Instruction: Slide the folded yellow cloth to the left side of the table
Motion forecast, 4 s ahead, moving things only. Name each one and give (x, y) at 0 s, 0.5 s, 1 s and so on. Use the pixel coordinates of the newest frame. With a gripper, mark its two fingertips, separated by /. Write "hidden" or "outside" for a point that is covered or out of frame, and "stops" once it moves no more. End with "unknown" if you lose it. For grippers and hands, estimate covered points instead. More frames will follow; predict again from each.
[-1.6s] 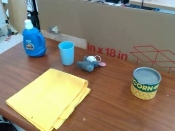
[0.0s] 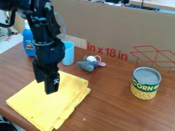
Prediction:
folded yellow cloth: (48, 98) (48, 98) (44, 96) (32, 90) (20, 85) (11, 80) stops
black robot gripper: (41, 81)/(51, 93) (45, 89)/(56, 100) (42, 92)/(54, 101) (30, 88)/(43, 95) (17, 83)/(32, 88) (7, 78)/(22, 82) (6, 64)/(21, 69) (17, 51)/(35, 57) (42, 57)/(62, 64)

